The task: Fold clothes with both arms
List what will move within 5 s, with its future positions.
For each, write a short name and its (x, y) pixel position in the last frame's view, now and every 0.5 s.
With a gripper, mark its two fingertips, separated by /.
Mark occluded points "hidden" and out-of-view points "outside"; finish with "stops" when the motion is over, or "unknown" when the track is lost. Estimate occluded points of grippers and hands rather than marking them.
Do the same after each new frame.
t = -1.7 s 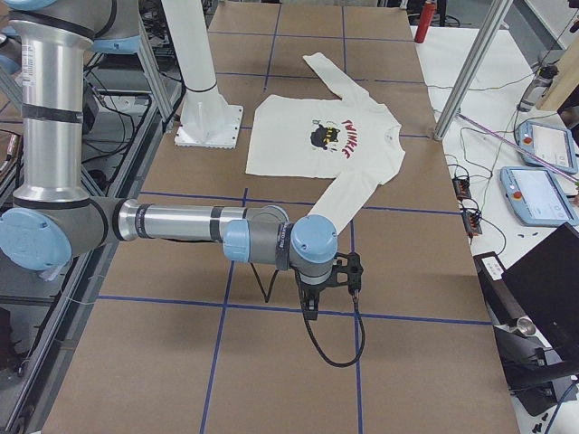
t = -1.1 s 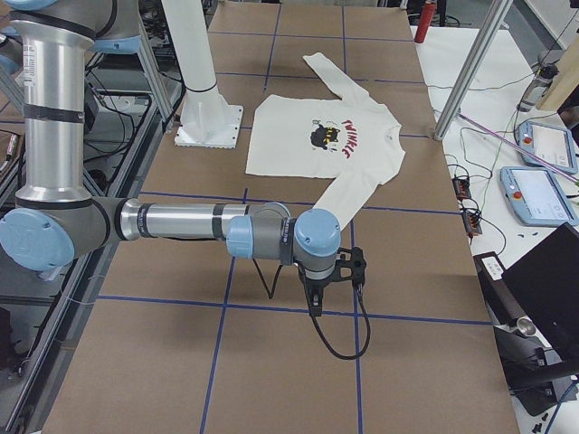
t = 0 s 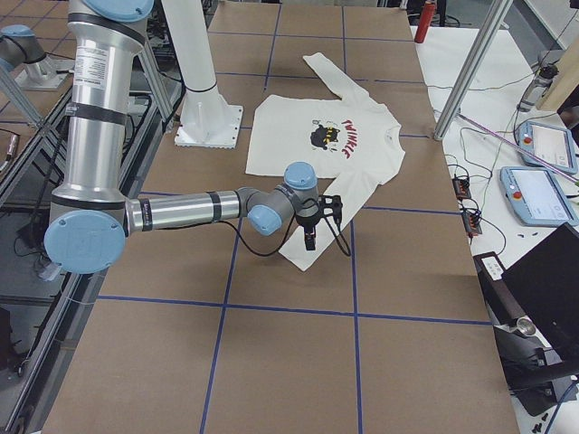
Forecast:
robot's right gripper: (313, 225)/(313, 249) (304, 233)/(303, 256) (300, 246)/(298, 268) (298, 249)/(296, 271) (296, 248)/(294, 270) (295, 252)/(293, 268) (294, 257)/(294, 260) (298, 240)/(298, 241) (329, 188)/(329, 189) (364, 132)/(364, 133) (386, 83)/(386, 84)

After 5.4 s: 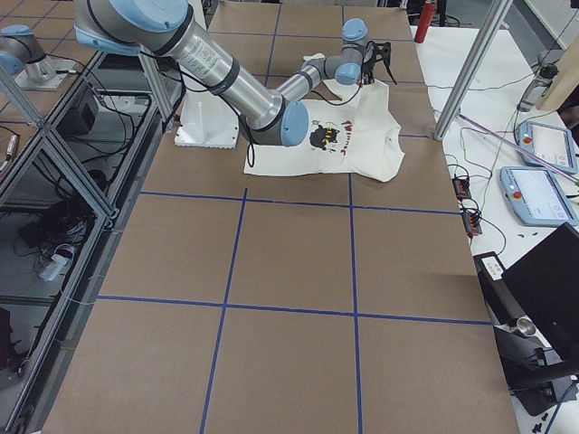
robot's left gripper: outside outside outside outside/(339, 0) (332, 17)/(333, 23) (314, 39)/(318, 46) (311, 45)/(316, 54) (314, 51)/(318, 59) stops
robot's right gripper: (372, 82)/(372, 82) (366, 85)/(366, 86) (368, 63)/(369, 77) (366, 70)/(365, 89) (366, 84)/(365, 100) (361, 119)/(363, 137) (353, 147)/(357, 166) stops

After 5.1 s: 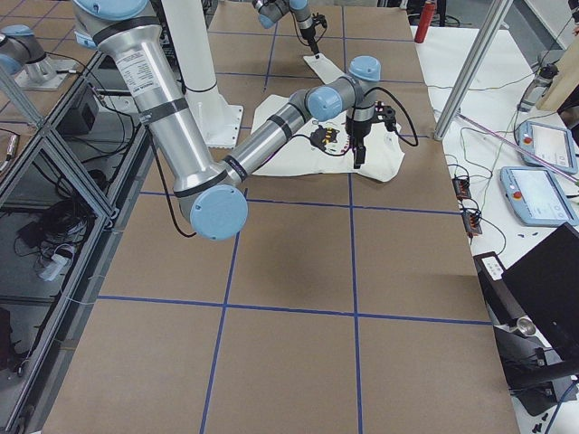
robot's right gripper: (352, 149)/(356, 168) (352, 149)/(356, 168) (351, 149)/(356, 168) (351, 149)/(356, 168) (351, 149)/(356, 168) (351, 149)/(356, 168) (351, 149)/(355, 168) (351, 149)/(355, 168) (351, 149)/(355, 168) (351, 151)/(355, 170) (344, 160)/(348, 180)

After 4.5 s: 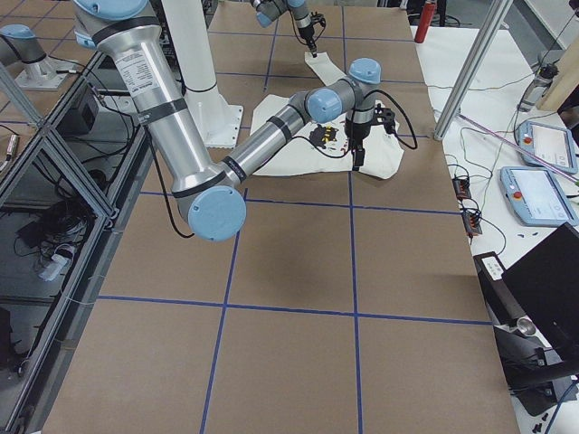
robot's left gripper: (315, 58)/(315, 58) (319, 58)/(320, 58) (336, 70)/(337, 70) (359, 79)/(359, 79) (366, 105)/(367, 105) (359, 134)/(360, 134) (344, 146)/(352, 149) (336, 131)/(343, 136) (318, 95)/(319, 102) (303, 65)/(301, 70) (301, 63)/(299, 68)
robot's right gripper: (351, 151)/(355, 170) (344, 161)/(347, 181) (332, 183)/(335, 204) (326, 196)/(328, 217) (326, 196)/(328, 218) (327, 196)/(329, 217) (328, 194)/(330, 216) (327, 182)/(327, 204) (303, 160)/(300, 180) (263, 151)/(258, 168) (254, 156)/(248, 173)

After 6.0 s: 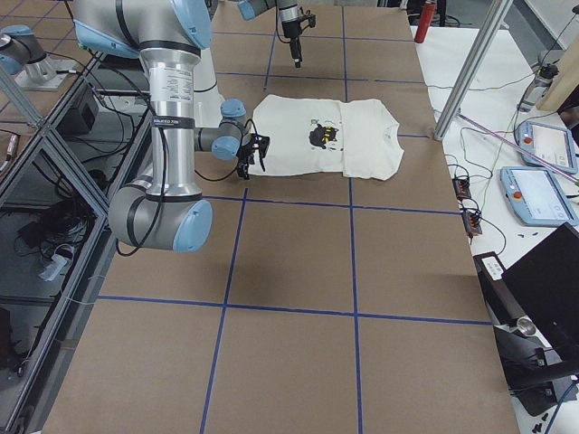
robot's left gripper: (300, 63)/(299, 69) (301, 63)/(299, 68) (301, 62)/(299, 68) (300, 63)/(298, 69) (281, 76)/(282, 83) (265, 85)/(267, 93) (266, 88)/(269, 96) (269, 93)/(272, 102) stops
robot's right gripper: (252, 164)/(247, 179) (249, 170)/(247, 176) (248, 171)/(247, 173) (249, 166)/(249, 166) (255, 160)/(255, 161) (258, 158)/(258, 158) stops

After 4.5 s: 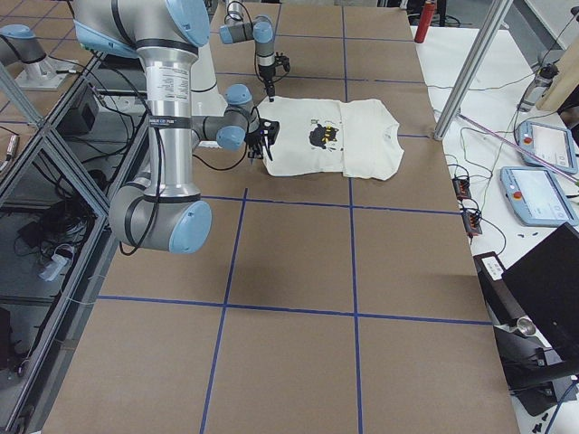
white printed long-sleeve shirt: (329, 137) (329, 136) (329, 136) (328, 134) (325, 132) (321, 130) (319, 128) (331, 128) (335, 129) (338, 130) (340, 131)
robot's left gripper: (269, 95)/(272, 102) (269, 98)/(270, 102) (269, 98)/(270, 99) (267, 86)/(267, 87) (257, 80)/(257, 80) (250, 71)/(250, 71) (271, 68)/(271, 69) (306, 66)/(306, 66) (331, 72)/(331, 73) (341, 76)/(342, 76) (344, 78)/(344, 78)
robot's right gripper: (262, 158)/(262, 159) (262, 158)/(262, 159) (262, 158)/(262, 159) (261, 153)/(260, 153) (245, 145)/(245, 146) (240, 138)/(240, 139) (278, 123)/(278, 123) (323, 126)/(323, 126) (347, 131)/(346, 132) (354, 138)/(354, 138) (359, 140)/(359, 141)

